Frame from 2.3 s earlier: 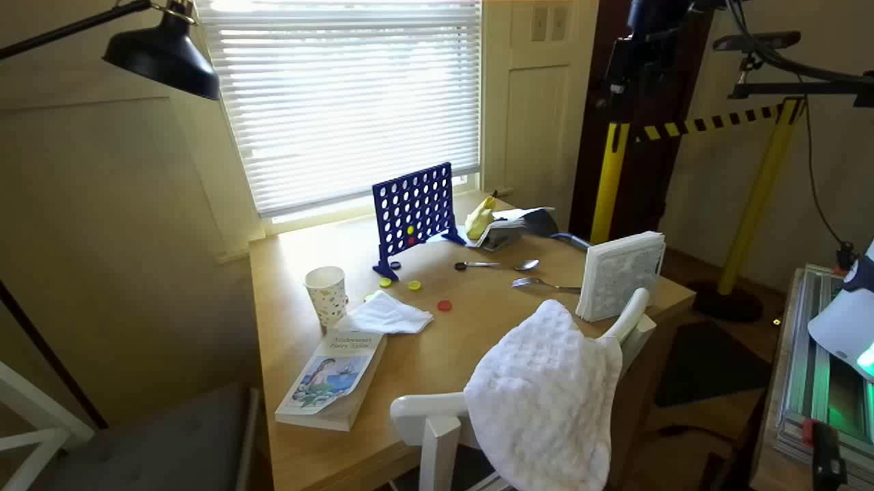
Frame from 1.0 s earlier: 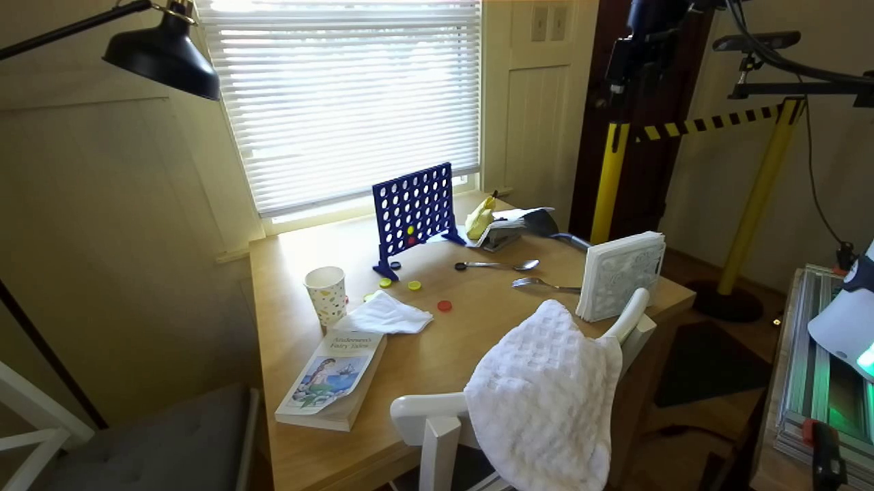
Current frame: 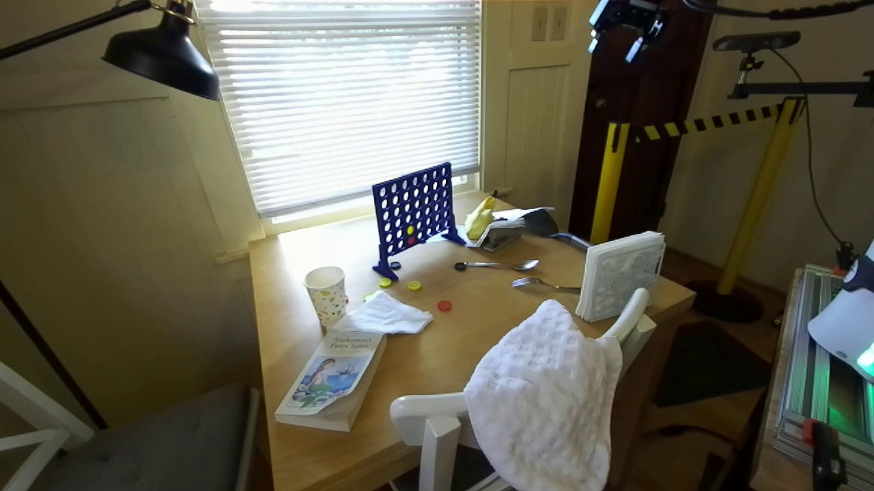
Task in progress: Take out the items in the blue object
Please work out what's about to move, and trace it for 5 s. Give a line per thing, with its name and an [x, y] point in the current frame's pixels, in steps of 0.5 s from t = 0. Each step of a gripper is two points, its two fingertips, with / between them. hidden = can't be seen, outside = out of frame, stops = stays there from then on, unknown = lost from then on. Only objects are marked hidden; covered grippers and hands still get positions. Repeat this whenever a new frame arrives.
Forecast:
gripper: [628, 59]/[593, 52] [587, 70]/[554, 57] [588, 69]/[554, 57] [582, 89]/[548, 81] [531, 106]/[501, 94] [521, 109]/[493, 98] [509, 122]/[485, 112] [491, 140]/[470, 130] [483, 158]/[462, 148] [479, 164]/[456, 154] [480, 165]/[458, 156]

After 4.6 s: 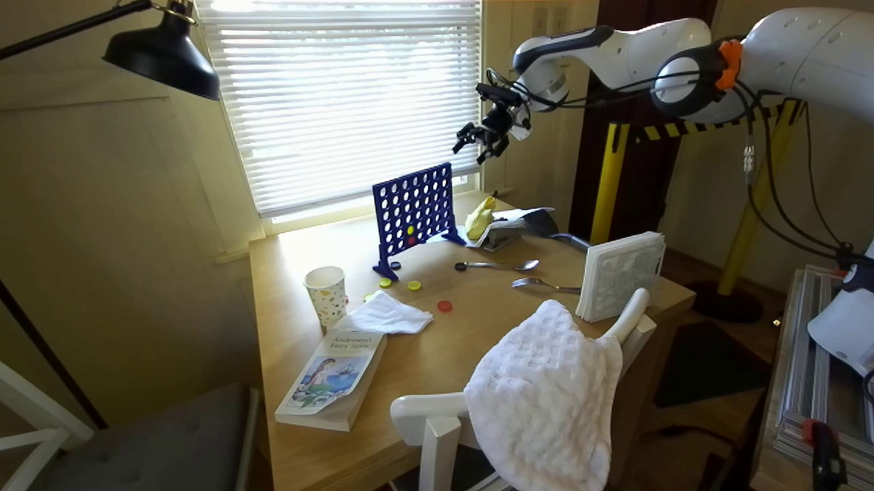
blue Connect Four grid: [415, 214] [415, 214] [415, 214] [415, 214] [415, 214] [415, 214] [416, 214] [418, 215] [422, 218] [423, 220] [398, 208]
yellow game disc: [410, 230] [410, 230] [410, 230] [410, 230] [410, 230] [410, 230] [410, 230] [413, 232] [416, 234] [418, 235] [393, 225]
red game disc: [411, 241] [411, 241] [411, 241] [411, 241] [411, 241] [411, 241] [412, 241] [414, 243] [417, 246] [418, 247] [394, 233]
gripper: [479, 164]/[456, 155] [481, 168]/[459, 159] [486, 181]/[463, 172] [476, 185]/[455, 174] [468, 186]/[449, 172] [459, 189]/[439, 175] [458, 186]/[440, 179] [451, 185]/[443, 183] [449, 185]/[445, 185] [453, 187]/[448, 186] [433, 179]/[428, 177]

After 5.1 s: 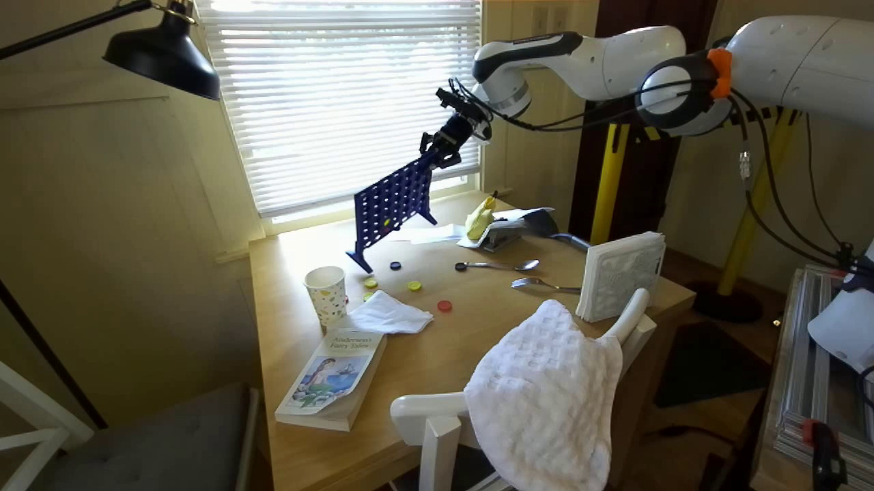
blue Connect Four grid: [392, 205] [374, 177] [385, 170] [403, 159] [417, 147] [445, 156] [467, 155] [480, 155] [470, 156] [441, 147] [389, 131]
yellow game disc: [386, 222] [372, 191] [384, 184] [404, 174] [421, 161] hidden hidden hidden [397, 244] hidden hidden
red game disc: [388, 229] [374, 196] [388, 187] [410, 175] [426, 161] [450, 170] [464, 170] [456, 191] [413, 251] [398, 295] [404, 303]
gripper: [424, 176]/[420, 173] [405, 150]/[401, 146] [407, 144]/[403, 140] [416, 121]/[412, 118] [421, 118]/[418, 115] [452, 148]/[449, 146] [458, 141]/[454, 139] [460, 147]/[456, 145] [464, 151]/[460, 149] [432, 142]/[427, 140] [384, 119]/[380, 115]

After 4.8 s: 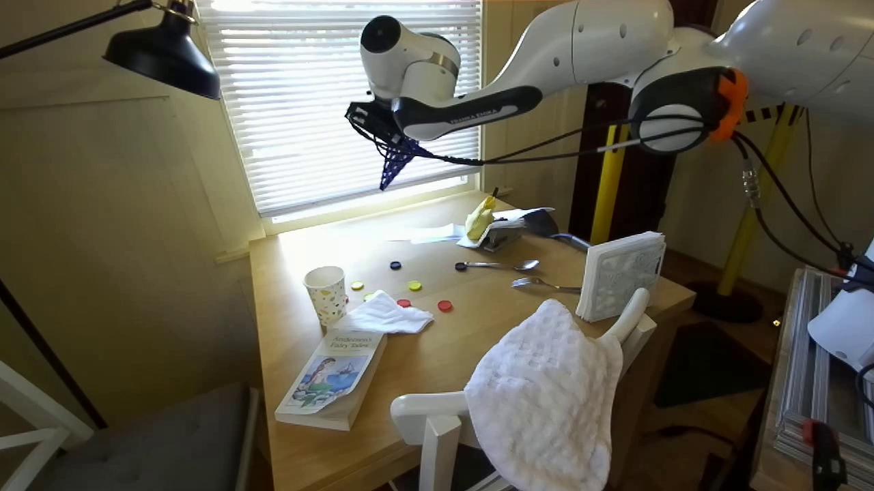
blue Connect Four grid: [407, 135] [364, 127] [359, 146] [344, 132] [332, 129] [326, 152] [323, 165] [318, 157] [322, 165] [332, 182] [341, 201]
gripper: [402, 128]/[397, 125] [365, 119]/[361, 114] [361, 140]/[356, 136] [355, 118]/[351, 112] [354, 102]/[352, 97] [352, 136]/[351, 132] [355, 150]/[354, 146] [349, 133]/[348, 129] [361, 152]/[361, 150] [365, 164]/[365, 162] [373, 184]/[374, 182]

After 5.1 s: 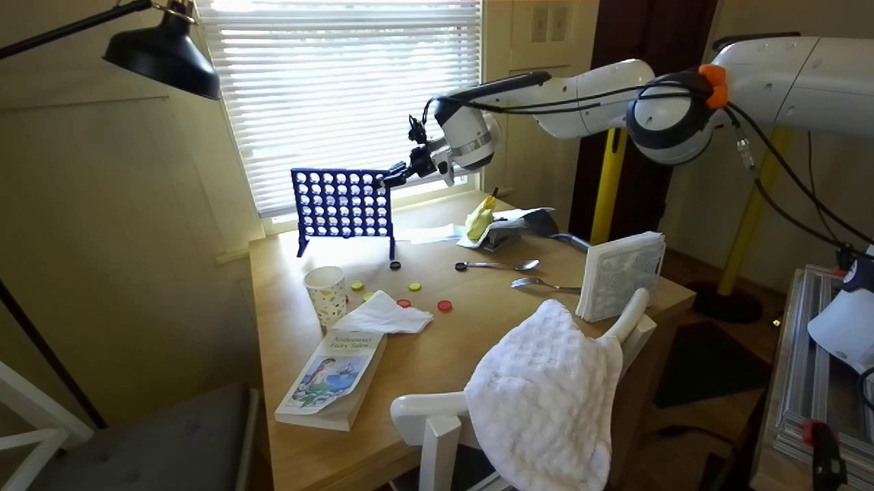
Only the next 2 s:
gripper: [375, 188]/[375, 186] [375, 189]/[376, 185] [371, 173]/[375, 160] [376, 153]/[383, 128] [378, 154]/[385, 129]

